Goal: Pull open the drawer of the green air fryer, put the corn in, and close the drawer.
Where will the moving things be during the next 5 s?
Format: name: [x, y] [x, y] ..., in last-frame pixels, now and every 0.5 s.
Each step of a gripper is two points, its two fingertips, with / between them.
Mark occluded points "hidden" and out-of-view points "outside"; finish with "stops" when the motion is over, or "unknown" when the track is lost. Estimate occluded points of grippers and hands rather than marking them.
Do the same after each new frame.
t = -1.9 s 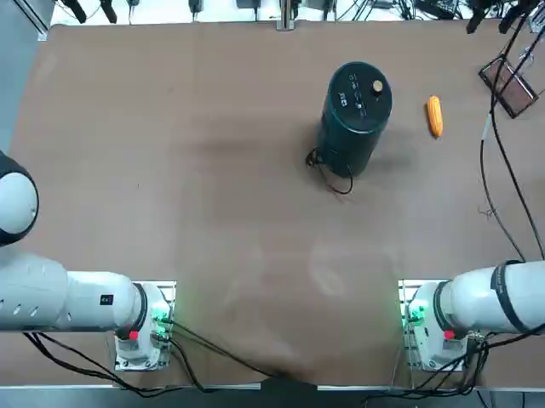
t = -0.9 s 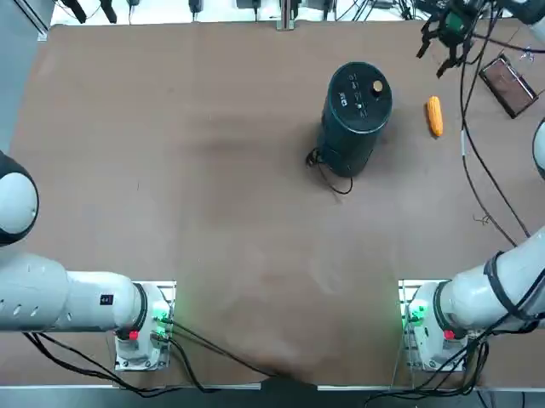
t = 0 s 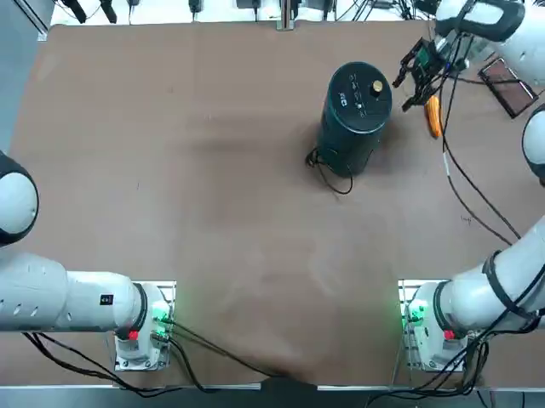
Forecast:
green air fryer drawer: [361, 138] [361, 138] [361, 138] [363, 137] [366, 136] [369, 134] [376, 132] [384, 129] [387, 127] stops
right gripper: [395, 86]/[404, 110] [389, 93]/[396, 120] [385, 97]/[391, 126] [386, 99]/[391, 125] [389, 102]/[393, 121] [393, 106]/[396, 117] [399, 107]/[402, 113] [406, 105]/[410, 111] [410, 104]/[414, 110] [416, 94]/[424, 110] [422, 91]/[433, 110]

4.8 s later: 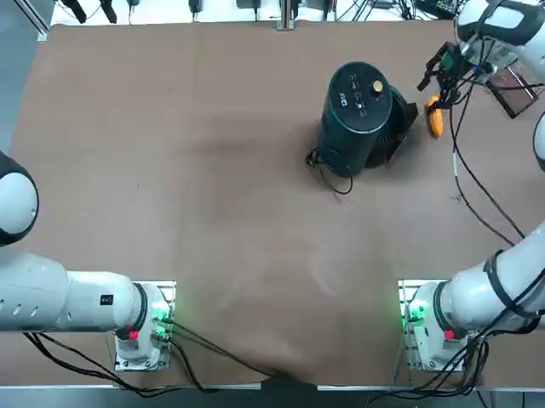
yellow corn cob: [435, 116] [435, 116] [435, 116] [435, 116] [435, 116] [435, 117] [439, 102] [436, 90] [410, 95] [396, 105] [388, 121]
right gripper: [420, 88]/[429, 110] [425, 93]/[438, 109] [429, 97]/[446, 108] [434, 102]/[455, 106] [427, 110]/[446, 112] [427, 114]/[443, 114] [432, 99]/[446, 99] [427, 86]/[443, 86] [403, 90]/[418, 91] [393, 95]/[408, 98] [393, 92]/[411, 99]

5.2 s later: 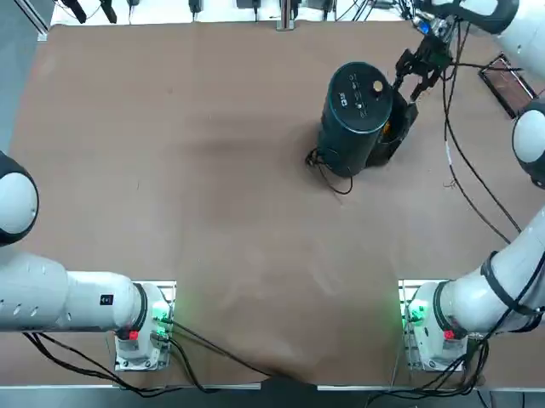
right gripper: [393, 91]/[412, 99] [426, 76]/[443, 96] [428, 80]/[441, 103] [427, 85]/[437, 109] [423, 89]/[432, 114] [416, 94]/[424, 118] [409, 100]/[417, 121] [409, 104]/[414, 118] [410, 105]/[413, 113] [407, 103]/[410, 111] [402, 103]/[405, 112]

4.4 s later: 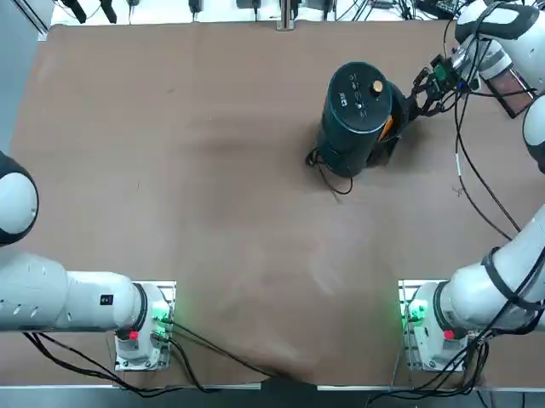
green air fryer drawer: [387, 125] [379, 127] [379, 128] [378, 129] [376, 130] stops
right gripper: [409, 103]/[412, 111] [402, 103]/[405, 111] [401, 105]/[404, 114] [400, 107]/[403, 115] [397, 108]/[401, 116] [395, 109]/[398, 118] stops

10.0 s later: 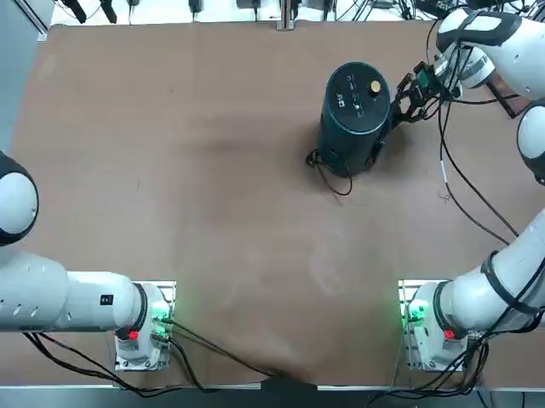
right gripper: [393, 108]/[396, 116] [395, 110]/[399, 119] [397, 112]/[401, 120] [394, 112]/[398, 121] [388, 113]/[392, 123] [385, 115]/[388, 127] [384, 114]/[386, 127] [383, 108]/[387, 124] [385, 87]/[392, 111] [409, 61]/[423, 85] [441, 38]/[462, 58]

